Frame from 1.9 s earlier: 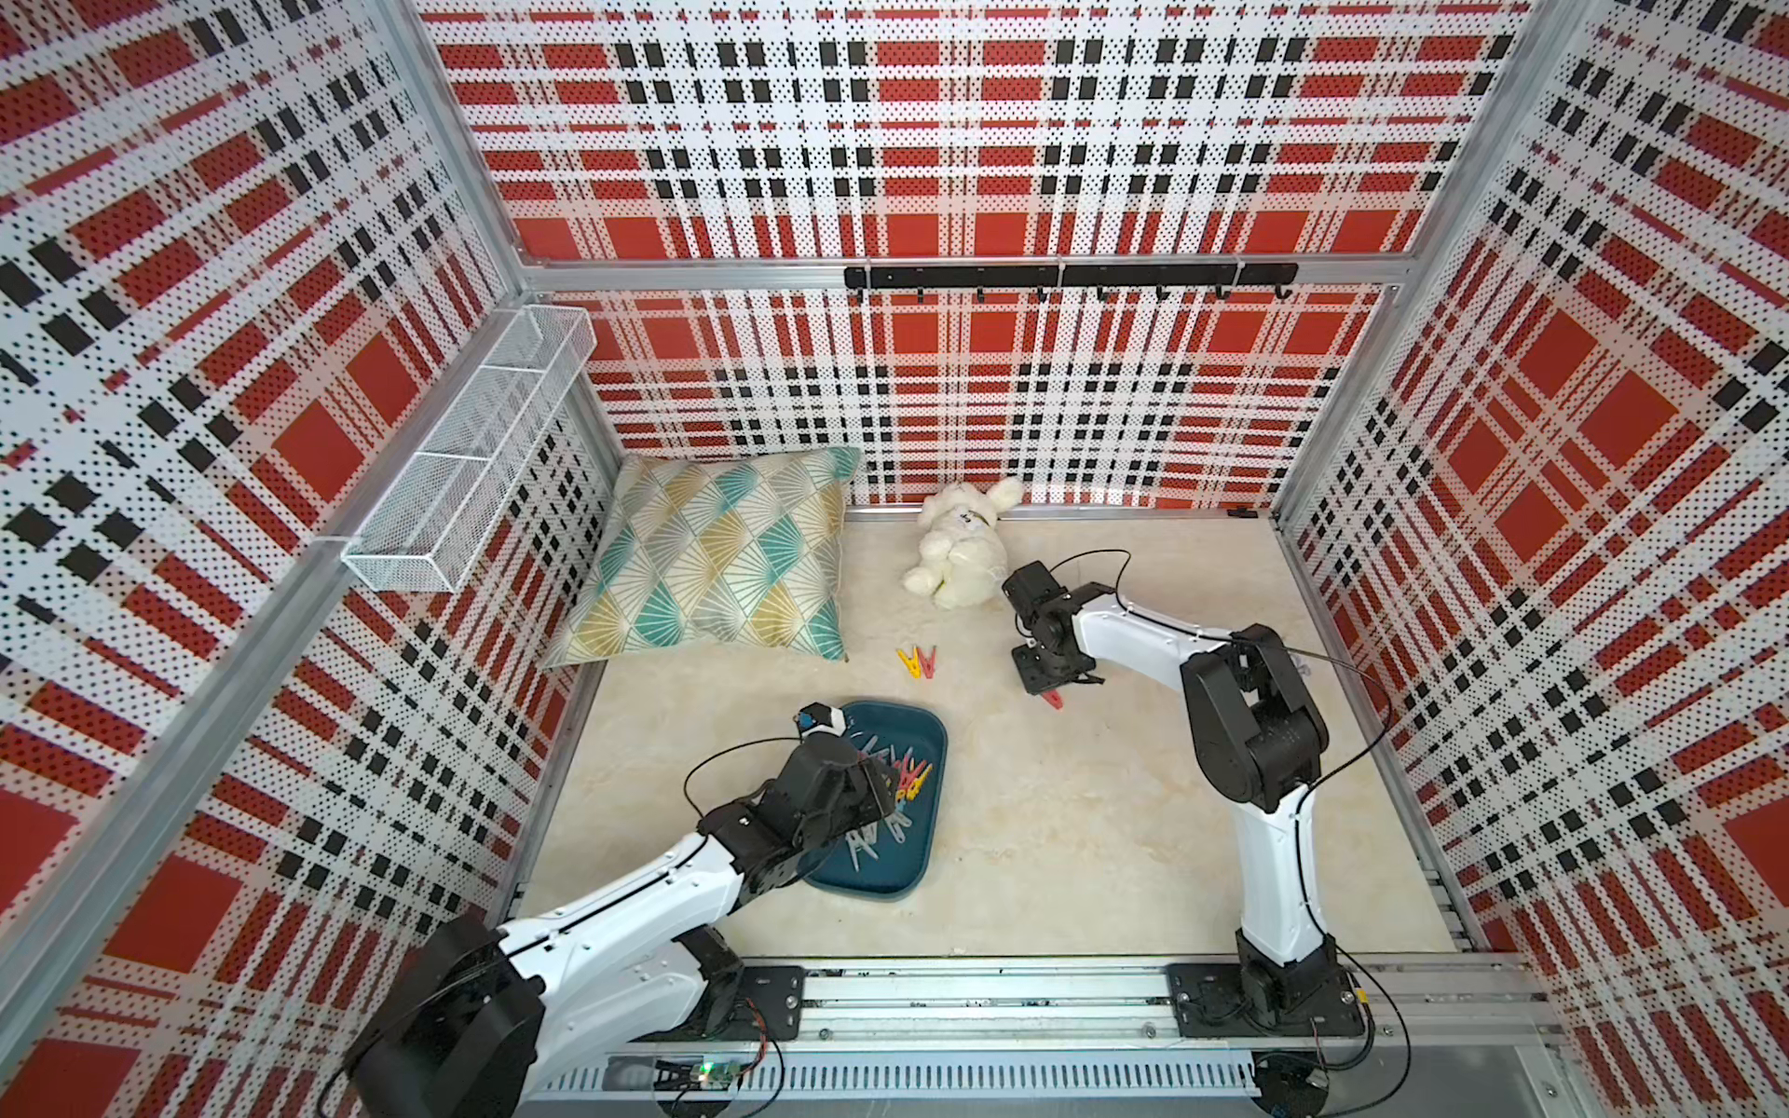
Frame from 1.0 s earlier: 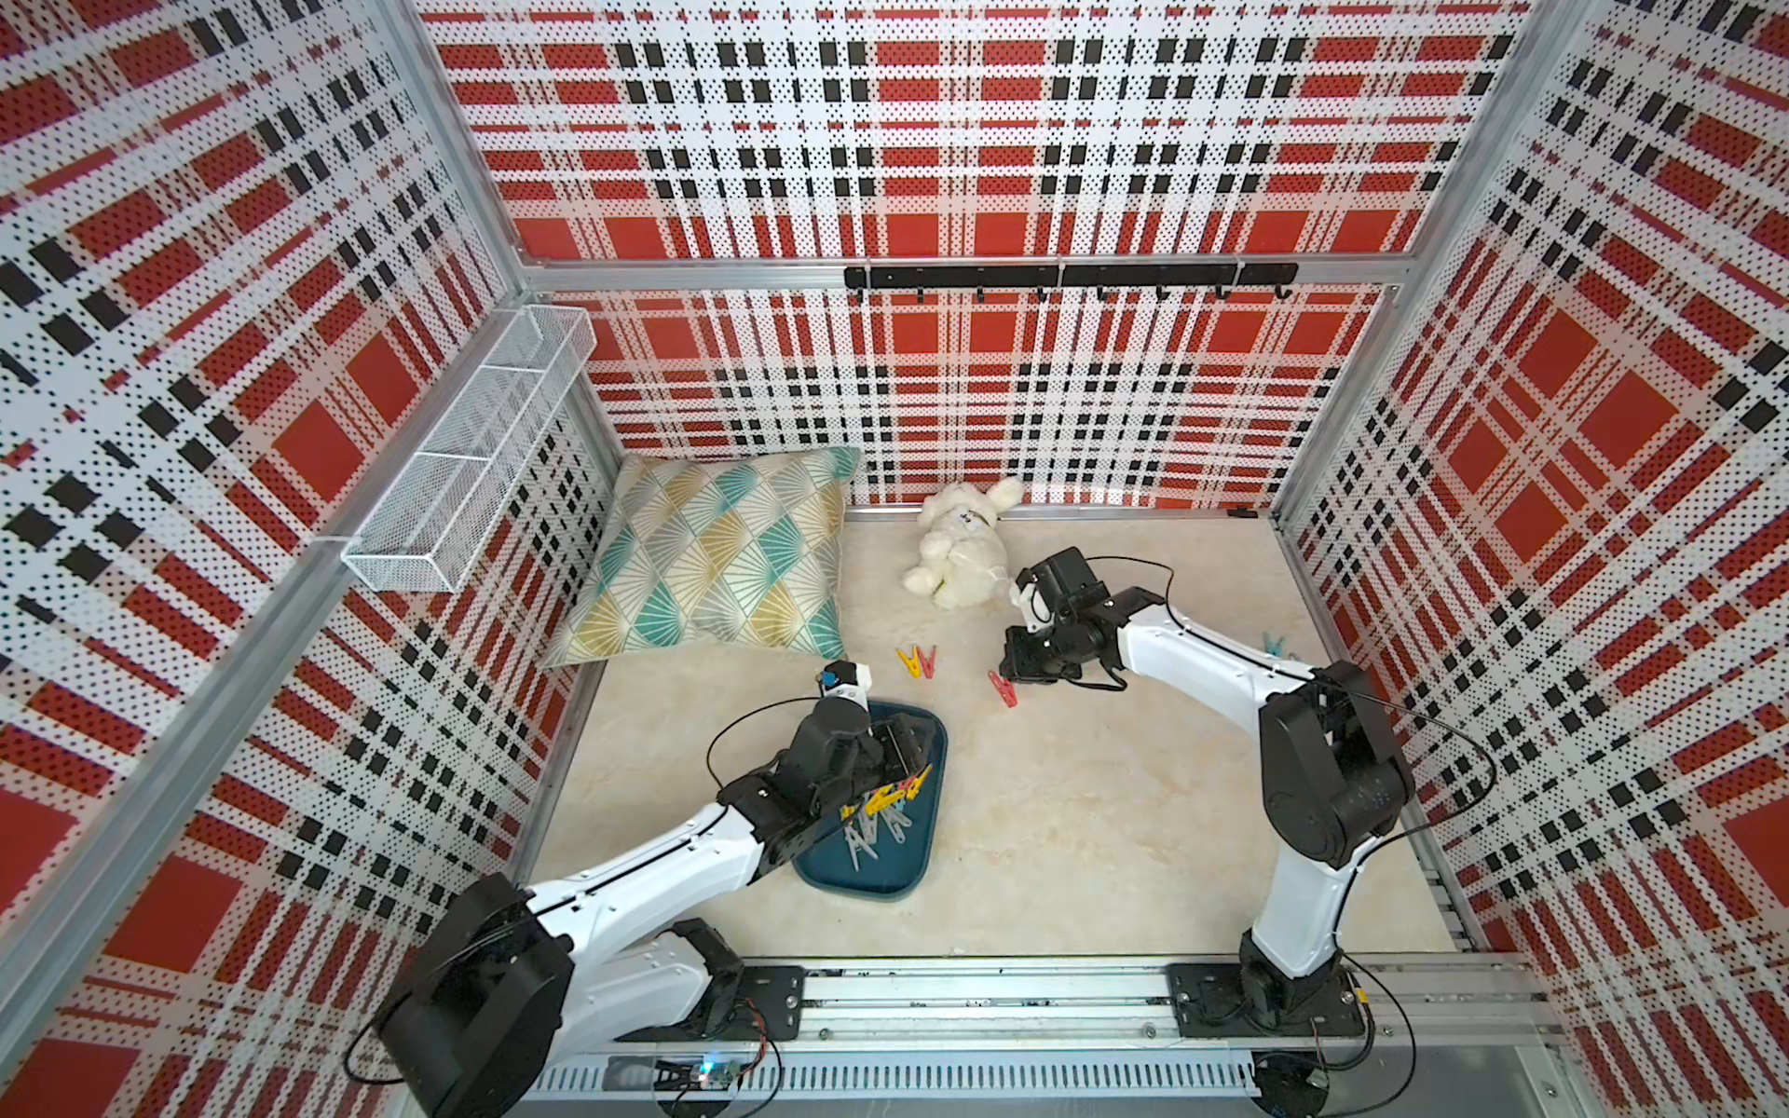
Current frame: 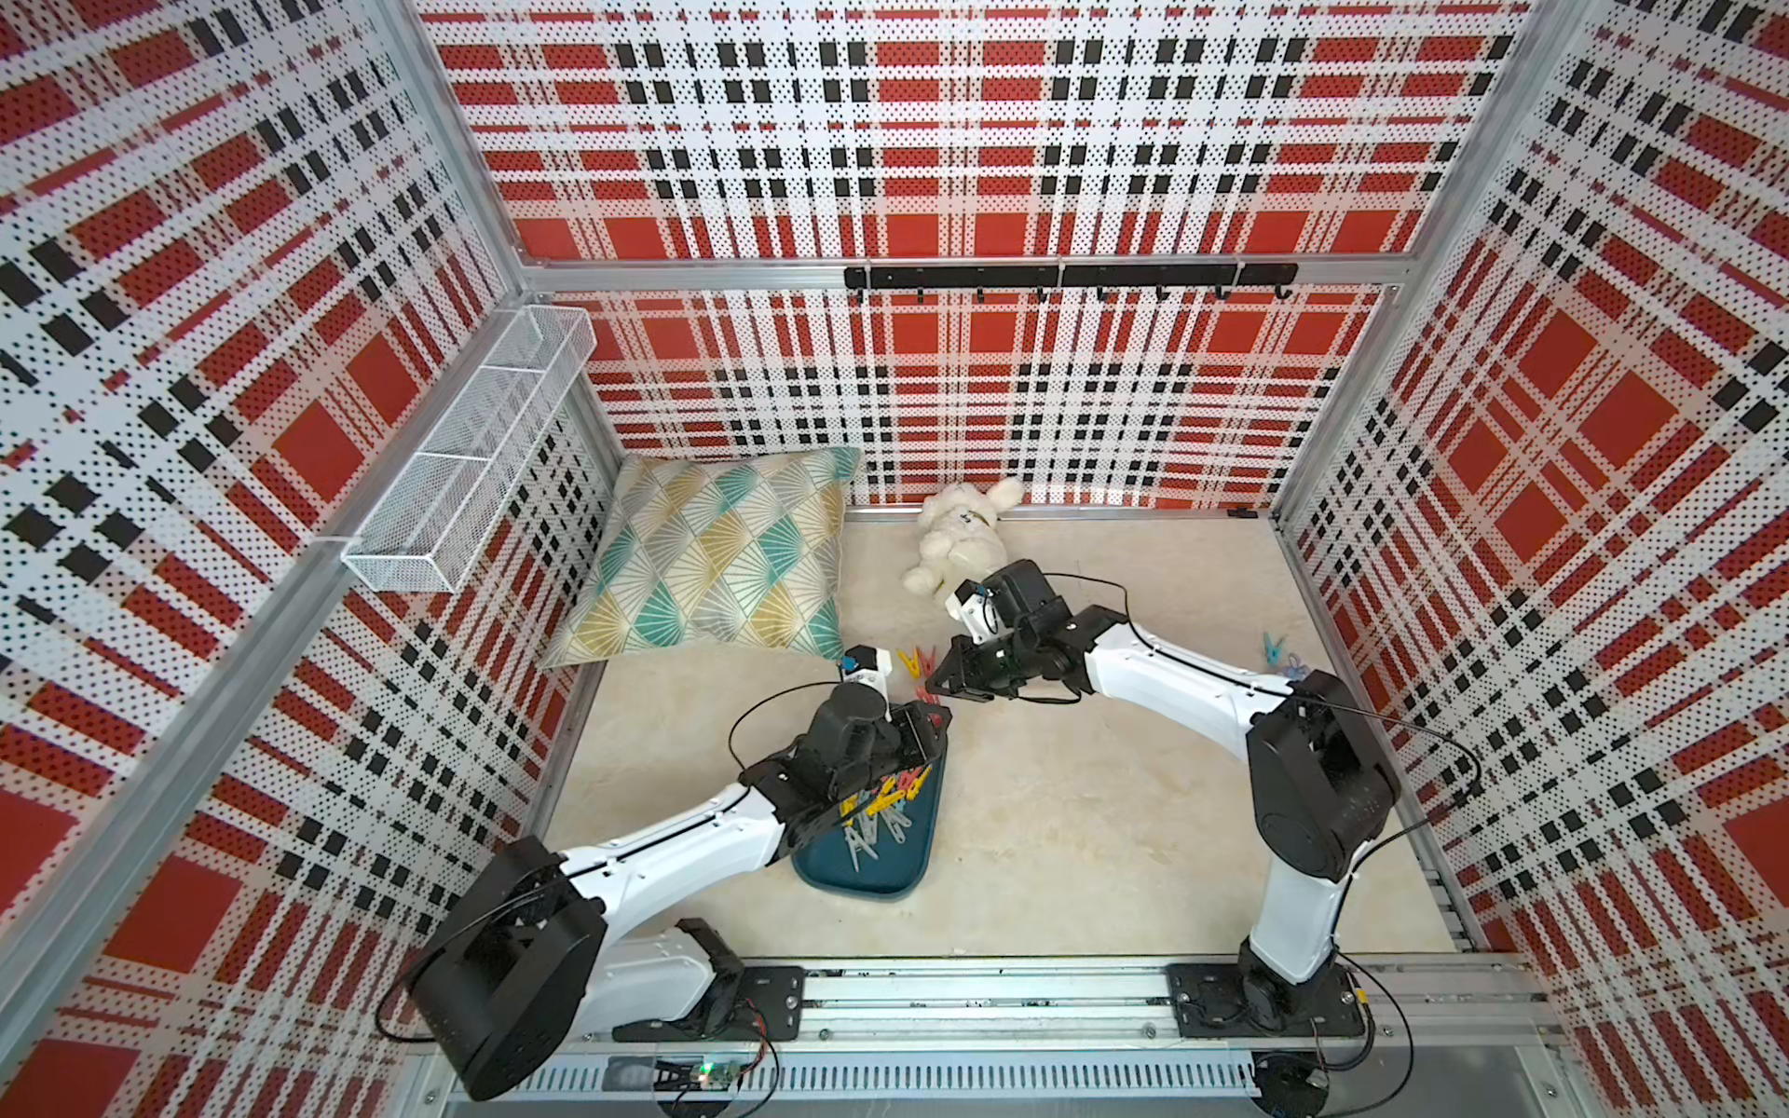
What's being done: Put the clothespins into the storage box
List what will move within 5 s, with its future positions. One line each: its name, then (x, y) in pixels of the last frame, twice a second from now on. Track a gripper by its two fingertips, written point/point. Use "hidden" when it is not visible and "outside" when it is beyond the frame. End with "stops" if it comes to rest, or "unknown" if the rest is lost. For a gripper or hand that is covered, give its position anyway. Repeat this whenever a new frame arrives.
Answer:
red clothespin: (934, 704) (929, 702) (898, 718) (873, 747) (878, 760) (878, 760) (878, 760) hidden hidden hidden hidden
red clothespin: (925, 660) (925, 660) (925, 660) (925, 660) (926, 660) (935, 666) (946, 675) (926, 680) (906, 685) (889, 690) (882, 695)
robot's left gripper: (927, 721)/(950, 714) (933, 718)/(943, 715) (902, 740)/(912, 737) (872, 777)/(883, 773) (855, 787)/(885, 776) (850, 784)/(880, 773) (853, 760)/(884, 749) (864, 732)/(894, 722) (875, 724)/(905, 714) stops
robot's right gripper: (927, 689)/(930, 689) (921, 684)/(933, 686) (913, 637)/(933, 638) (924, 645)/(942, 644) (923, 643)/(941, 642) (933, 650)/(942, 650) (955, 658)/(959, 658) (957, 655)/(960, 655) (909, 670)/(912, 670) (885, 680)/(888, 680) (878, 694)/(881, 694)

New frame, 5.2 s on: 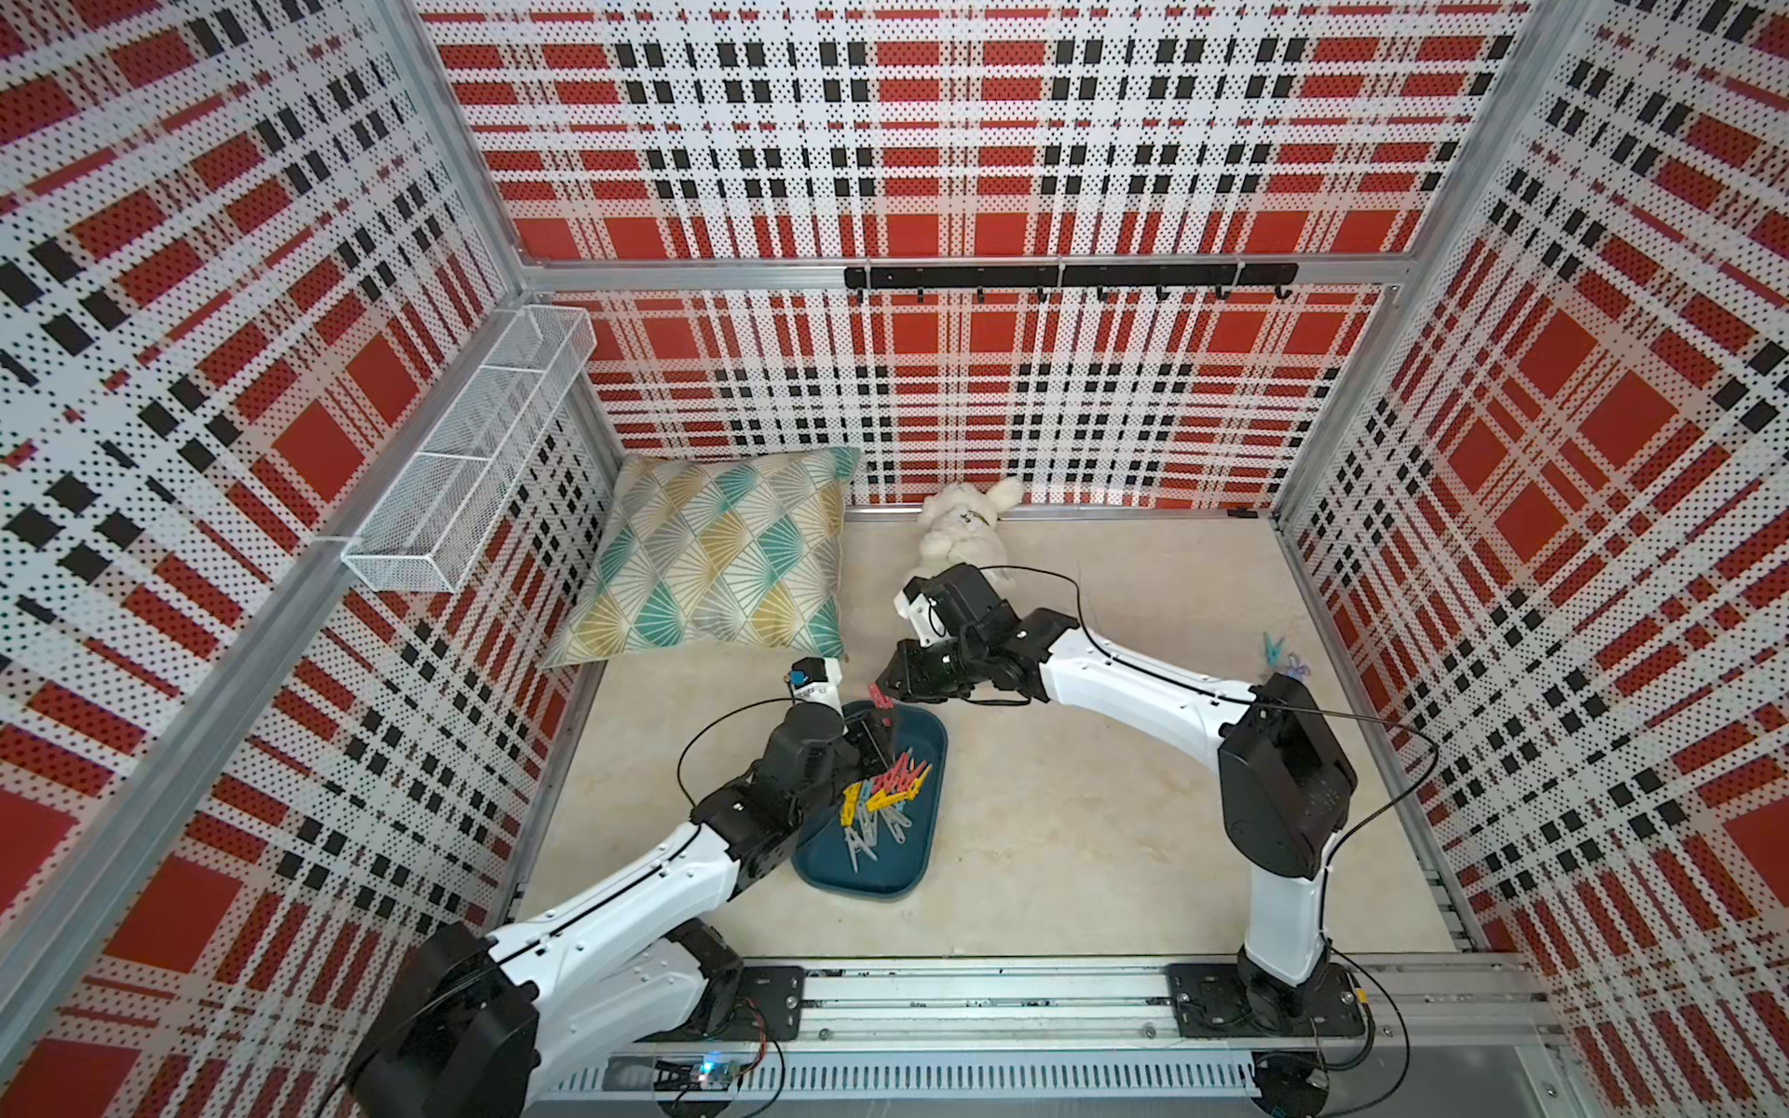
red clothespin: (881, 696) (882, 711) (874, 741) (861, 754) (855, 755) (855, 755) hidden hidden hidden hidden hidden
robot's left gripper: (889, 721)/(899, 717) (890, 736)/(900, 733) (876, 772)/(887, 768) (844, 794)/(871, 785) (839, 783)/(868, 771) (838, 781)/(867, 770) (848, 730)/(881, 717) (880, 706)/(913, 696) (898, 700)/(929, 690) (897, 691)/(918, 684) (900, 696)/(910, 693)
robot's right gripper: (875, 689)/(884, 690) (877, 636)/(898, 636) (898, 628)/(919, 625) (901, 644)/(921, 640) (908, 646)/(924, 644) (915, 645)/(920, 644) (924, 641)/(927, 641) (917, 637)/(920, 637) (894, 655)/(897, 656) (897, 667)/(900, 667) (891, 662)/(910, 662)

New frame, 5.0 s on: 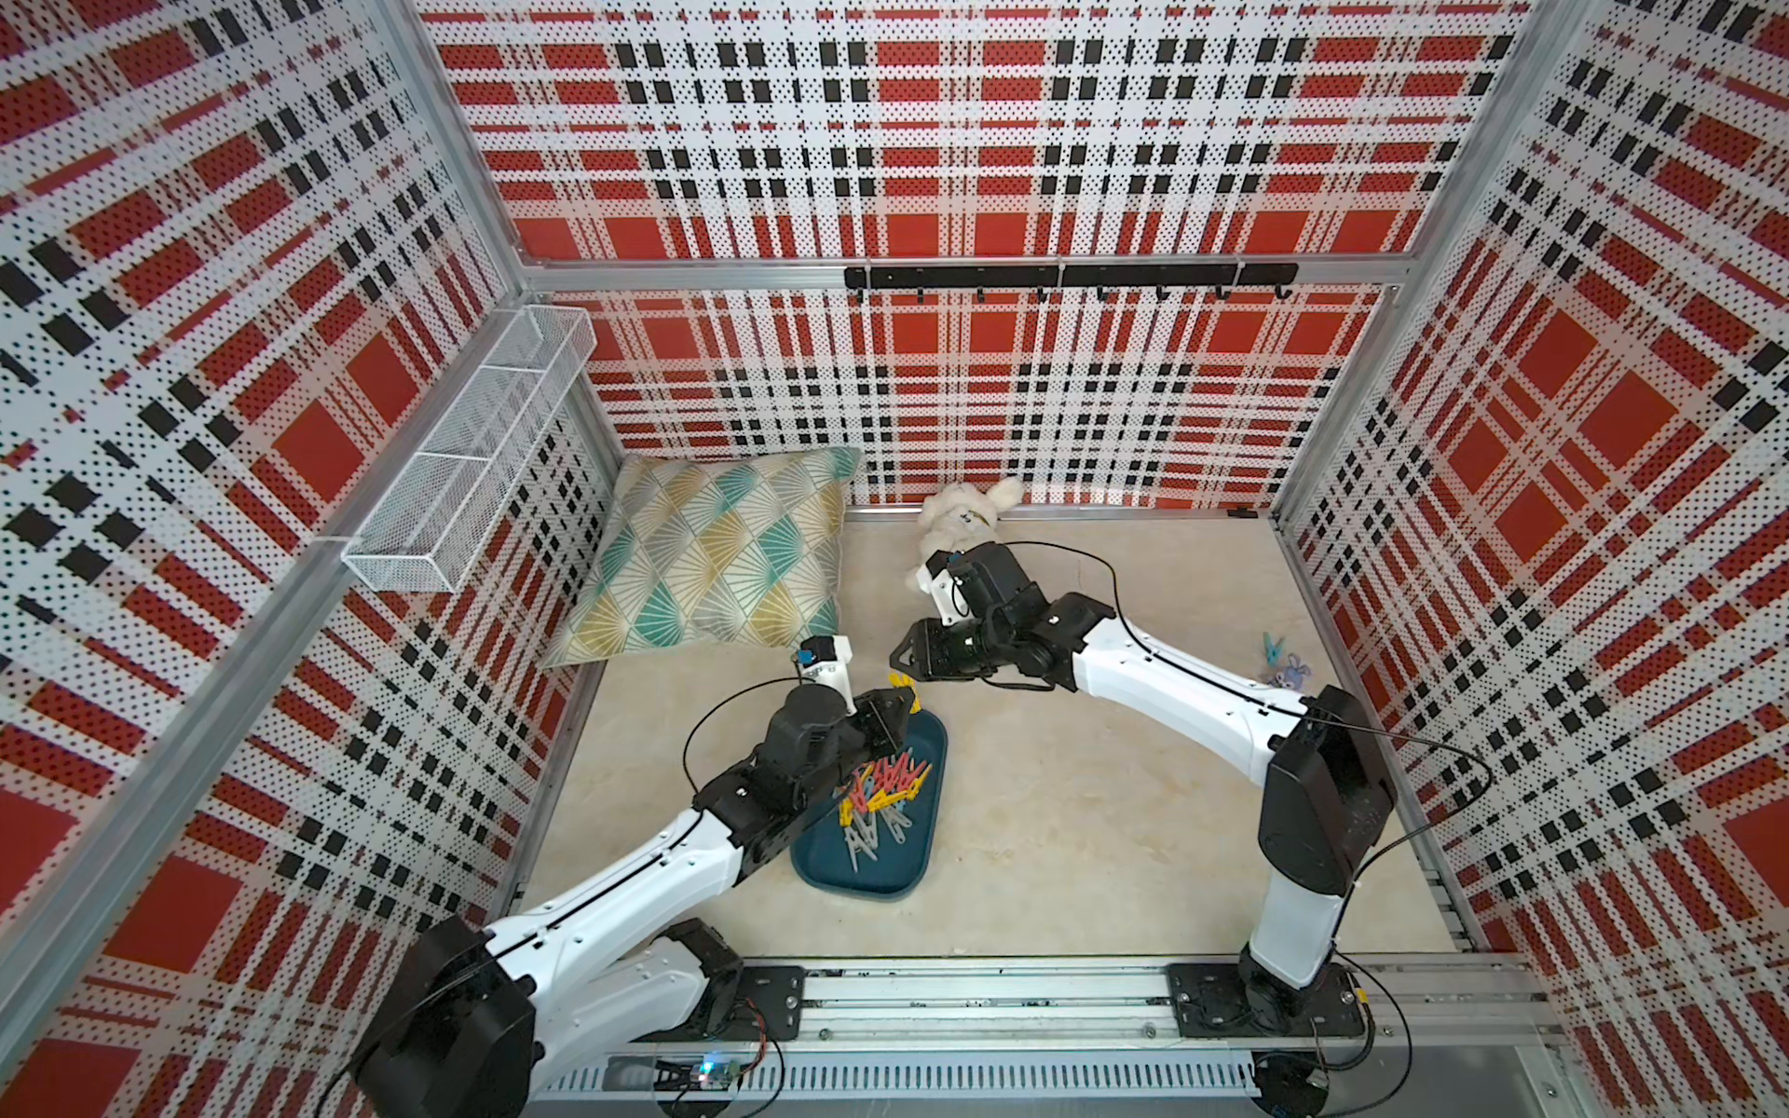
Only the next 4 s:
yellow clothespin: (906, 688) (886, 721) (879, 799) (886, 835) stops
robot's left gripper: (900, 696)/(910, 693) (883, 734)/(893, 730) (860, 806)/(876, 800) (816, 758)/(882, 734) (744, 607)/(825, 583) (647, 704)/(723, 670) (651, 700)/(726, 672) (658, 689)/(732, 664) (666, 664)/(738, 639)
robot's right gripper: (891, 662)/(910, 662) (942, 624)/(971, 626) (1002, 654)/(1037, 654) (1071, 633)/(1135, 632) (1121, 580)/(1204, 573) (1187, 637)/(1265, 640) (1174, 662)/(1247, 663) (1169, 645)/(1239, 646) (1165, 647)/(1234, 647)

